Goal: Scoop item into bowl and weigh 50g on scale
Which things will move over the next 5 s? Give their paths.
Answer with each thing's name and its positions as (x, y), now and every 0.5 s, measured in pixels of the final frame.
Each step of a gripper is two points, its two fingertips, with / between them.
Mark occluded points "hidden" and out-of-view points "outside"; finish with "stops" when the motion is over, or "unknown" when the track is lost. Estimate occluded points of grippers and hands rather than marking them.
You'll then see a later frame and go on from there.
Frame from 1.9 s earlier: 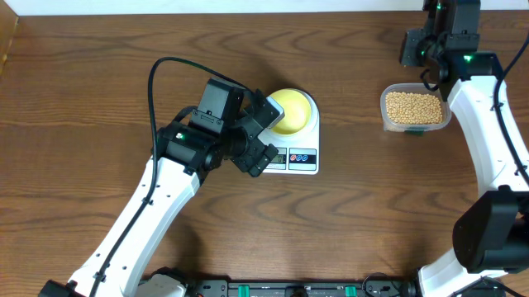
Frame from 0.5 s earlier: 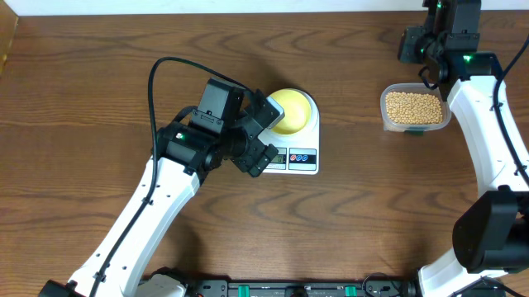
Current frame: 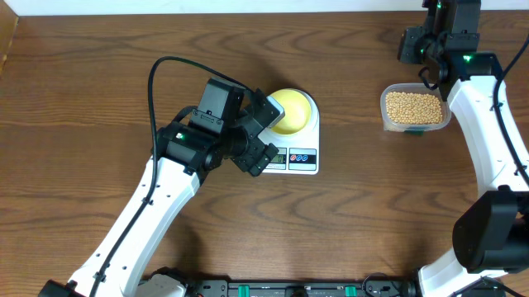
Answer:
yellow plastic scoop: hidden hidden hidden (412, 65) (433, 82) (450, 77) (458, 76) (436, 94) (442, 94) (440, 92) (436, 101)
robot's left gripper: (249, 125)/(275, 153) (236, 116)/(261, 142) stops
robot's right gripper: (414, 37)/(414, 37) (414, 38)/(414, 38) (414, 38)/(414, 38) (414, 45)/(414, 45) (441, 63)/(441, 63) (460, 49)/(460, 49) (463, 55)/(463, 55) (439, 78)/(439, 78) (443, 77)/(443, 77) (441, 74)/(441, 74) (437, 85)/(437, 85)

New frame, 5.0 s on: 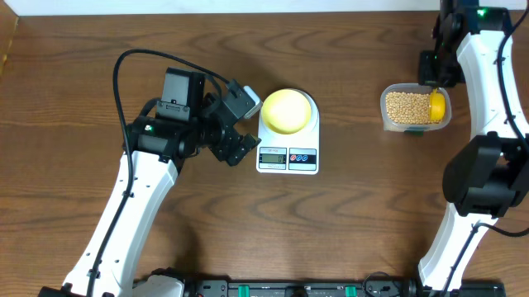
yellow plastic scoop: (436, 101) (435, 106) (428, 104) (421, 101) (417, 100) (414, 102) (417, 101) (423, 97) (418, 87) (413, 77) (389, 71)
robot's right gripper: (437, 85)/(437, 85) (431, 95)/(431, 95) (421, 93)/(421, 93) (420, 91)/(420, 91) (419, 88)/(419, 88) (419, 97)/(419, 97) (424, 98)/(424, 98) (436, 93)/(436, 93) (439, 86)/(439, 86) (437, 74)/(437, 74) (403, 69)/(403, 69)

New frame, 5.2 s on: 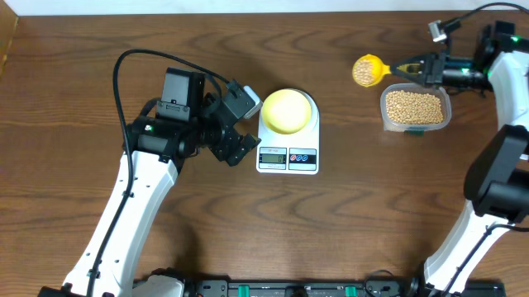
yellow plastic scoop: (374, 70) (335, 73) (305, 87) (297, 92) (289, 98) (286, 94) (286, 90) (287, 89) (289, 84) (312, 66) (342, 45)
robot's right gripper: (388, 68)/(388, 68) (351, 68)/(351, 68) (318, 81)/(318, 81) (308, 91)/(308, 91) (297, 97)/(297, 97) (295, 90)/(295, 90) (296, 89)/(296, 89) (297, 87)/(297, 87) (298, 83)/(298, 83) (310, 65)/(310, 65) (361, 47)/(361, 47)

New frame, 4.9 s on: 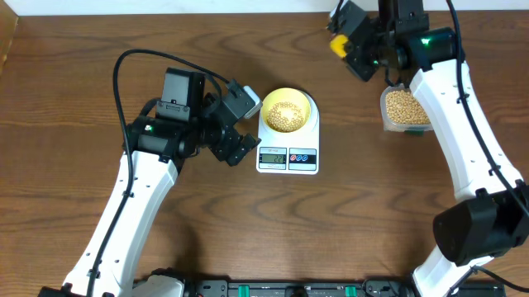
yellow plastic scoop: (342, 45) hidden (465, 96) (444, 106) (434, 101) (431, 112) (424, 112) (414, 109) (407, 108) (411, 105) (418, 101)
robot's right gripper: (350, 49)/(350, 49) (416, 48)/(416, 48) (466, 80)/(466, 80) (447, 92)/(447, 92) (436, 89)/(436, 89) (429, 100)/(429, 100) (422, 101)/(422, 101) (411, 101)/(411, 101) (401, 100)/(401, 100) (408, 99)/(408, 99) (418, 96)/(418, 96)

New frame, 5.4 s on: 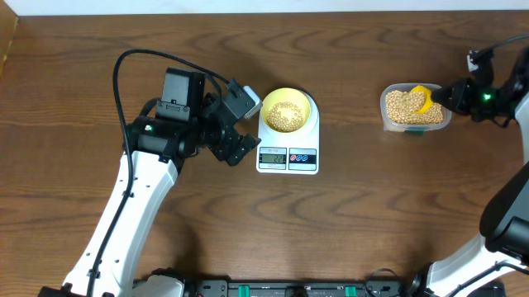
yellow plastic scoop: (423, 98) (422, 97) (422, 93) (421, 90) (416, 86) (396, 79) (372, 73) (341, 75) (313, 84) (301, 89) (292, 93)
robot's right gripper: (433, 96)/(433, 96) (436, 96)/(436, 96) (438, 92)/(438, 92) (436, 89)/(436, 89) (433, 86)/(433, 86) (414, 77)/(414, 77) (388, 69)/(388, 69) (355, 70)/(355, 70) (321, 81)/(321, 81) (309, 86)/(309, 86) (304, 89)/(304, 89)

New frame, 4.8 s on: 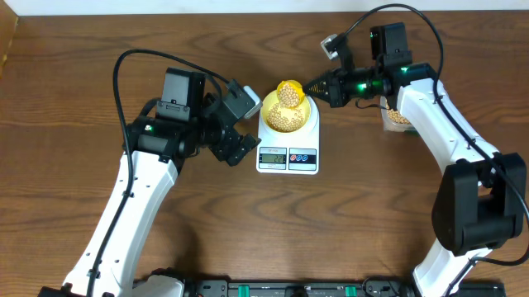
yellow plastic scoop: (294, 92) (289, 93) (290, 92) (291, 90) (292, 90) (293, 90) (293, 89) (303, 72) (315, 51) (326, 34) hidden
robot's right gripper: (305, 89)/(305, 89) (300, 91)/(300, 91) (300, 91)/(300, 91) (301, 91)/(301, 91) (302, 91)/(302, 91) (302, 91)/(302, 91) (302, 90)/(302, 90) (302, 90)/(302, 90) (299, 71)/(299, 71) (356, 30)/(356, 30) (404, 72)/(404, 72)

